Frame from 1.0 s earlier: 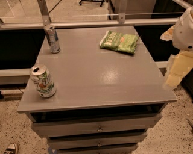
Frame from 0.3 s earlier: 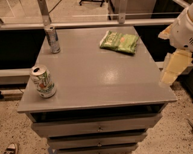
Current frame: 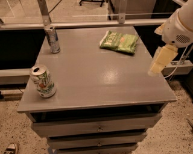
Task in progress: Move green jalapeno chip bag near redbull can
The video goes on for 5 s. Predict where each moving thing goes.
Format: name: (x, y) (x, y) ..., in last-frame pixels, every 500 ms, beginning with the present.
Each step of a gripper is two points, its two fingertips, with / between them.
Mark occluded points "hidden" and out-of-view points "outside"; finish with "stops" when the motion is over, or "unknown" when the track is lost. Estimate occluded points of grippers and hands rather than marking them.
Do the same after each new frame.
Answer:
green jalapeno chip bag: (119, 42) (119, 42) (119, 42) (119, 42) (118, 43) (116, 42) (116, 37) (116, 33) (103, 28) (89, 28) (78, 34)
robot gripper with yellow fingers: (151, 74)/(155, 32) (139, 63)/(149, 29) (125, 53)/(142, 28) (119, 50)/(137, 29) (119, 47)/(130, 34) (120, 43)/(124, 36) (121, 36)/(124, 31) (122, 29)/(124, 26) (110, 24)/(112, 22) (95, 24)/(97, 22) (84, 29)/(86, 27)

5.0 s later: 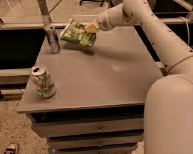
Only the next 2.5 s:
green jalapeno chip bag: (78, 34) (75, 37) (74, 40) (74, 41) stops
robot gripper with yellow fingers: (84, 29)/(86, 27) (81, 32)/(82, 30) (79, 34)/(81, 32) (82, 35)/(86, 30) (92, 33)/(102, 21) (102, 31)/(119, 12)

